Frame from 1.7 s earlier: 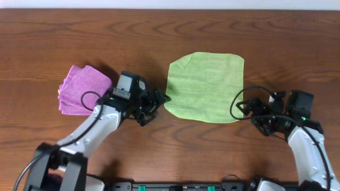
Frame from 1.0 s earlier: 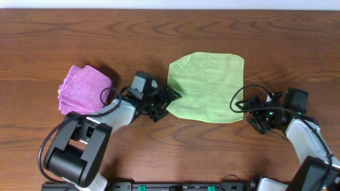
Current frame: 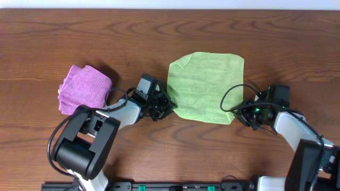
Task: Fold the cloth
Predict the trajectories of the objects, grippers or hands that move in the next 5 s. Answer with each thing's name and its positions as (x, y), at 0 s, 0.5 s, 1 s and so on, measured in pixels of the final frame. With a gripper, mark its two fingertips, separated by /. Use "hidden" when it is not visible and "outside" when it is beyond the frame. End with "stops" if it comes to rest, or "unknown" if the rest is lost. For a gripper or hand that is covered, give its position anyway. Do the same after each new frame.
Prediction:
green cloth: (206, 88) (206, 88) (208, 93) (210, 95) (210, 95) (210, 95) (209, 96) (206, 97) (200, 99) (200, 95) (202, 90)
left gripper: (175, 105)/(173, 110) (176, 106)/(174, 110) (175, 106)/(174, 109) (176, 107)/(174, 109) (176, 106)/(174, 109) (175, 105)/(173, 108) (174, 105)/(173, 108) (172, 108)/(171, 111) (169, 114)/(167, 116) (169, 108)/(168, 111) (172, 93)/(170, 95)
right gripper: (232, 110)/(236, 117) (231, 110)/(235, 117) (230, 115)/(240, 126) (237, 118)/(249, 131) (235, 123)/(248, 136) (229, 125)/(239, 137) (229, 127)/(234, 134) (231, 129)/(234, 133) (233, 128)/(236, 132) (237, 115)/(240, 119) (239, 102)/(242, 106)

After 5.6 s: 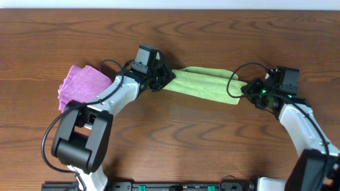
left gripper: (175, 75)/(174, 77) (173, 73)/(171, 76) (169, 69)/(168, 75) (166, 65)/(165, 73) (164, 61)/(163, 71) (167, 56)/(166, 65) (170, 51)/(169, 59) (181, 59)/(177, 67) (184, 68)/(177, 74) (183, 71)/(176, 77) (183, 73)/(176, 79)
right gripper: (242, 88)/(244, 92) (238, 81)/(240, 86) (240, 80)/(242, 85) (241, 79)/(243, 84) (242, 78)/(244, 83) (241, 78)/(244, 83) (240, 77)/(243, 83) (235, 83)/(246, 99) (234, 90)/(247, 106) (233, 89)/(244, 103) (232, 86)/(240, 98)

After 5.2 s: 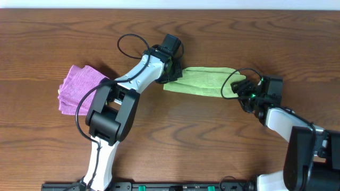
green cloth: (204, 82) (204, 82) (203, 82) (202, 83) (200, 84) (193, 83) (188, 82) (185, 82) (181, 83) (179, 82) (177, 81)
left gripper: (182, 74)/(175, 80) (181, 76)/(175, 81) (181, 76)/(175, 81) (181, 77)/(174, 82) (181, 77)/(174, 82) (181, 77)/(174, 82) (180, 78)/(174, 82) (179, 77)/(173, 82) (174, 73)/(168, 78) (168, 66)/(161, 71) (159, 60)/(153, 66)
right gripper: (232, 84)/(238, 97) (233, 83)/(237, 95) (234, 87)/(237, 94) (233, 90)/(236, 95) (228, 84)/(230, 90) (213, 75)/(214, 81) (199, 76)/(200, 83) (194, 77)/(195, 84) (193, 76)/(194, 83) (188, 74)/(189, 82) (182, 72)/(182, 82)

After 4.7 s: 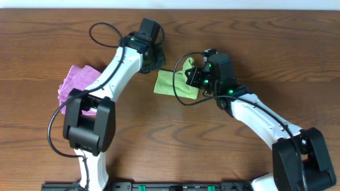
green cloth: (178, 82) (174, 81) (170, 80) (167, 81) stops
left gripper: (165, 63)/(158, 68) (154, 58)/(147, 64) (147, 55)/(141, 62) (146, 55)/(139, 61) (142, 53)/(136, 60) (139, 45)/(138, 57) (137, 36)/(143, 55) (138, 41)/(145, 62) (142, 53)/(148, 74) (142, 79)/(142, 94) (146, 92)/(143, 103)
right gripper: (186, 73)/(187, 82) (176, 72)/(176, 81) (166, 74)/(166, 83) (158, 76)/(158, 86) (149, 72)/(149, 85) (164, 63)/(164, 81) (199, 63)/(199, 84) (236, 104)/(238, 127) (250, 126)/(247, 151) (256, 124)/(250, 149) (259, 124)/(251, 147)

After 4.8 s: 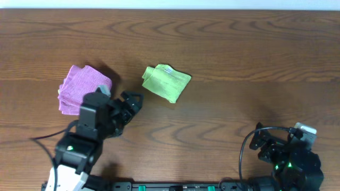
green cloth: (166, 83) (166, 83) (166, 83) (166, 83) (167, 83) (168, 83) (168, 84) (168, 86) (164, 87) (155, 86) (139, 86)
left gripper: (142, 95)/(139, 107) (152, 87)/(149, 97) (153, 87)/(155, 96) (153, 82)/(159, 91) (154, 73)/(164, 81) (158, 71)/(165, 79) (159, 80)/(163, 86) (160, 83)/(163, 90) (157, 84)/(161, 91) (151, 83)/(155, 91) (138, 81)/(142, 89)

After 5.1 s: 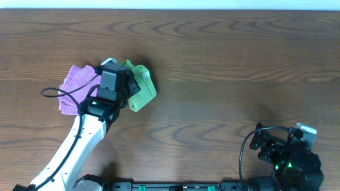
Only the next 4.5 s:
green cloth: (135, 85) (114, 79) (103, 80) (92, 81) (86, 84) (84, 88) (82, 92) (81, 95) (81, 97) (79, 99)
left gripper: (135, 81)/(140, 89) (115, 74)/(120, 82) (102, 75)/(107, 81) (89, 75)/(94, 81) (80, 77)/(85, 82) (73, 82)/(77, 85) (68, 78)/(77, 85) (63, 72)/(79, 85) (61, 74)/(79, 87) (60, 75)/(78, 87)

